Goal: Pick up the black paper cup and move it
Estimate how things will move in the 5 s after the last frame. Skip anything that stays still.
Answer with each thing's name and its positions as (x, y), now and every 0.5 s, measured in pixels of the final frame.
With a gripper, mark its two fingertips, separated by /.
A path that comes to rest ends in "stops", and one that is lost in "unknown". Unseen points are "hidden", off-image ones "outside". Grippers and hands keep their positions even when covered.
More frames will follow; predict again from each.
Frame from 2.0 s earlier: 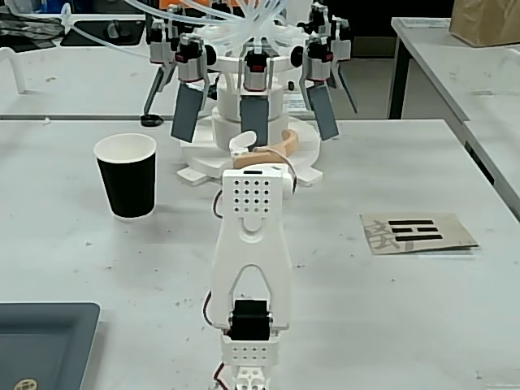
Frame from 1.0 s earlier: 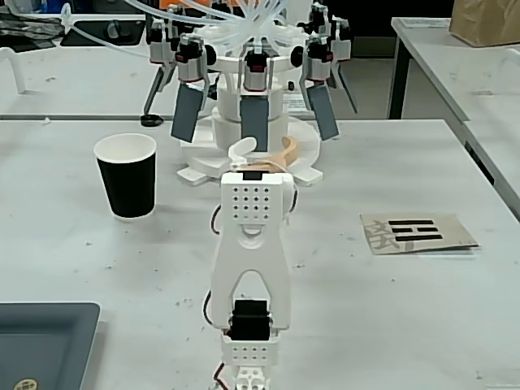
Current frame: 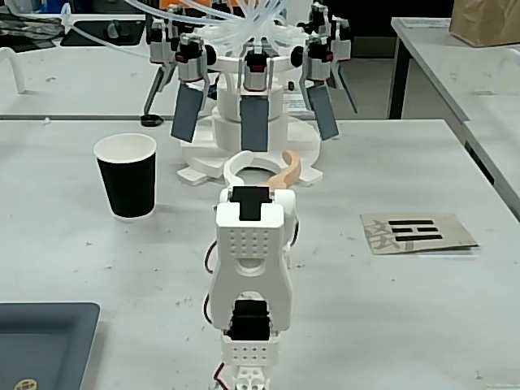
white and tan gripper: (249, 155)/(287, 155) (236, 175)/(277, 174) (170, 192)/(241, 175) (122, 202)/(214, 169) (94, 211)/(196, 165) (88, 205)/(188, 162) (76, 194)/(174, 155) (74, 187)/(166, 153) (80, 182)/(163, 154) (85, 177)/(159, 155) (94, 171)/(158, 156)

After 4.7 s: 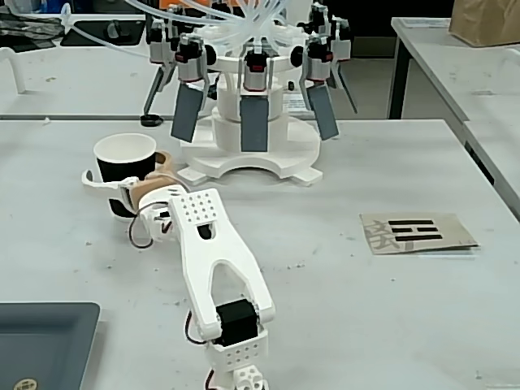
black paper cup: (127, 175) (128, 175) (130, 175) (136, 170) (142, 166) (160, 160) (173, 163) (194, 163) (214, 164) (233, 165) (253, 166)
white and tan gripper: (88, 175)/(158, 156) (97, 169)/(158, 156) (107, 163)/(158, 156) (113, 158)/(162, 153) (119, 154)/(167, 149) (135, 148)/(184, 143) (149, 151)/(197, 146) (171, 151)/(219, 147) (192, 152)/(239, 149) (213, 153)/(259, 151) (235, 154)/(279, 153)

